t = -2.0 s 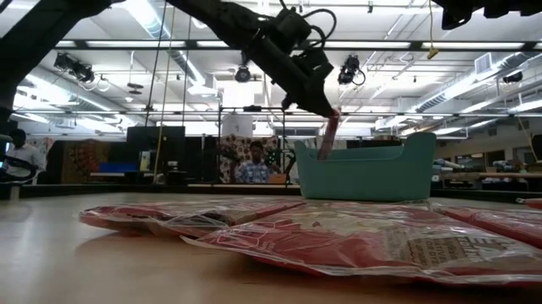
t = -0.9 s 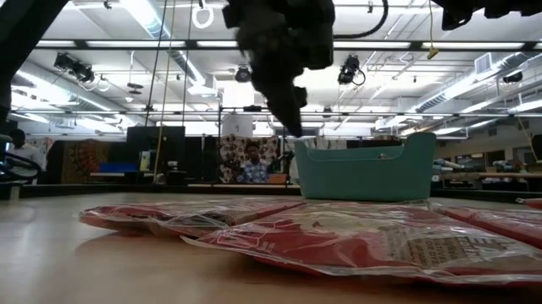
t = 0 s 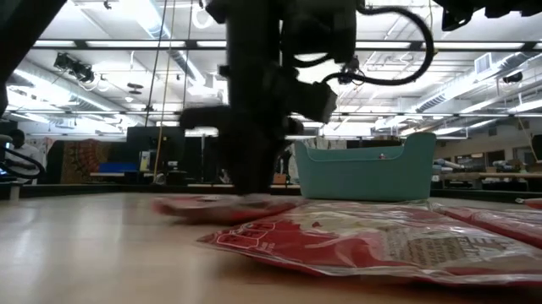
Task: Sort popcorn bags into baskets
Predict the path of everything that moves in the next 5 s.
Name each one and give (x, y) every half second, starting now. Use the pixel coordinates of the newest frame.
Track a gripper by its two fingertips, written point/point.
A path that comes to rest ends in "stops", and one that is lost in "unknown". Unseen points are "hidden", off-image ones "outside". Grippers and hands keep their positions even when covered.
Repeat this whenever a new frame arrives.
red popcorn bag: (227, 209) (273, 202) (273, 202) (273, 202) (273, 202) (276, 201) (299, 165) (310, 153) (313, 152) stops
robot's left gripper: (261, 208)/(247, 215) (287, 170)/(282, 180) (264, 165)/(256, 176) (244, 189)/(236, 206) (236, 199)/(229, 219) (233, 217)/(233, 218) (263, 141)/(263, 141) (280, 110)/(280, 110) (283, 112)/(283, 112) stops
robot's right gripper: outside outside outside outside outside outside outside (413, 27)/(406, 30) (376, 95)/(370, 93) (342, 130)/(339, 123) (322, 164)/(323, 157)

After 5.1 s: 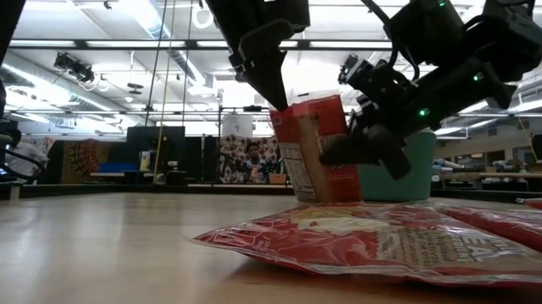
red popcorn bag: (316, 150) (327, 136) (344, 78) (347, 95) (360, 135) (357, 144) (354, 153) (352, 160) stops
robot's left gripper: (286, 111)/(287, 111) (279, 79)/(282, 78) (256, 99)/(257, 101) (249, 79)/(250, 79) (247, 61)/(245, 60) (231, 63)/(230, 61) (231, 63)/(230, 60) (231, 63)/(230, 60) (229, 71)/(227, 69) stops
robot's right gripper: (322, 163)/(323, 158) (336, 156)/(336, 153) (348, 86)/(349, 86) (347, 94)/(348, 93) (359, 134)/(360, 132) (348, 152)/(354, 148) (333, 148)/(341, 146) (337, 145)/(345, 144) (366, 121)/(363, 126) (524, 120)/(506, 128) outside

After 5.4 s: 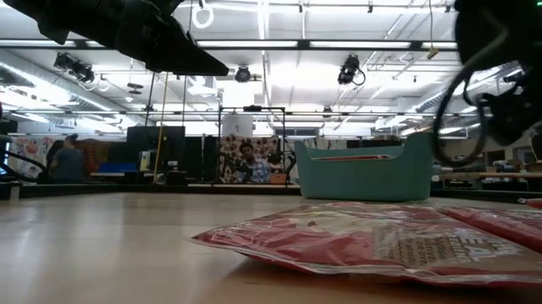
red popcorn bag: (535, 203) (455, 201) (397, 200) (387, 199) (386, 199) (384, 198) (365, 156) (347, 119) (350, 136) (354, 154) (354, 154)
robot's right gripper: outside (504, 203)/(490, 204) (405, 150)/(400, 152) (358, 194)/(359, 184) (363, 208)/(369, 192) (385, 215)/(385, 209) (362, 169)/(362, 167) (349, 109)/(349, 108) (347, 138)/(347, 137) (341, 139)/(343, 133) (315, 115)/(314, 116)

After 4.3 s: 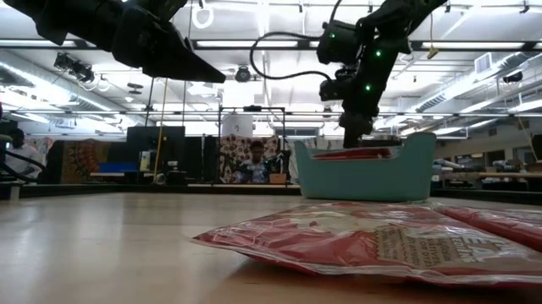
red popcorn bag: (374, 241) (374, 241) (374, 241) (370, 234) (365, 224) (362, 203) (366, 203) (366, 203) (359, 185) (346, 153) (334, 122)
robot's right gripper: (349, 148)/(350, 144) (323, 126)/(323, 122) (333, 93)/(321, 103) (381, 132)/(354, 145) (380, 220)/(365, 215) (385, 202)/(387, 196) (381, 182)/(371, 175) (398, 211)/(373, 196) (400, 219)/(383, 207) (385, 200)/(384, 199) (341, 119)/(341, 118)

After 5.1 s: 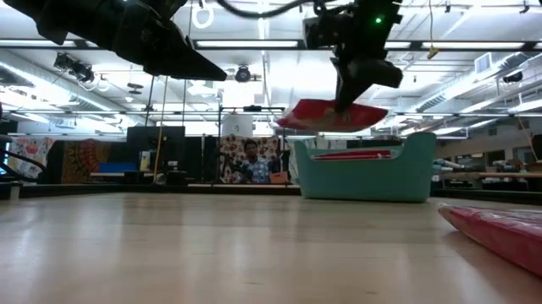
red popcorn bag: (332, 116) (346, 128) (355, 138) (356, 144) stops
red popcorn bag: (511, 231) (511, 231) (511, 231) (511, 231) (511, 231) (511, 231) (511, 231) (511, 231) (489, 220) (362, 203) (360, 205)
robot's right gripper: (341, 113)/(340, 112) (350, 115)/(350, 114) (353, 140)/(354, 138) (352, 135)/(353, 132) (353, 111)/(347, 116) (487, 70)/(457, 94) outside/(519, 158) outside/(520, 197) (495, 231)/(468, 232) (365, 204)/(368, 202) (388, 181)/(377, 176)

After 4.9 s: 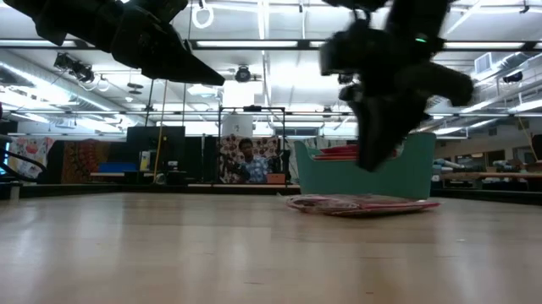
red popcorn bag: (361, 205) (359, 204) (357, 203) (356, 202) (356, 202) (357, 202) (357, 202) (357, 202) (359, 198) (361, 168) (363, 132)
robot's right gripper: (365, 169)/(358, 166) (416, 201)/(389, 184) (400, 217)/(381, 200) (381, 198)/(380, 198) (358, 140)/(358, 139) (359, 192)/(352, 183) (364, 206)/(349, 186) (361, 215)/(349, 198) (359, 206)/(359, 206) (339, 141)/(339, 141) (344, 94)/(344, 94)

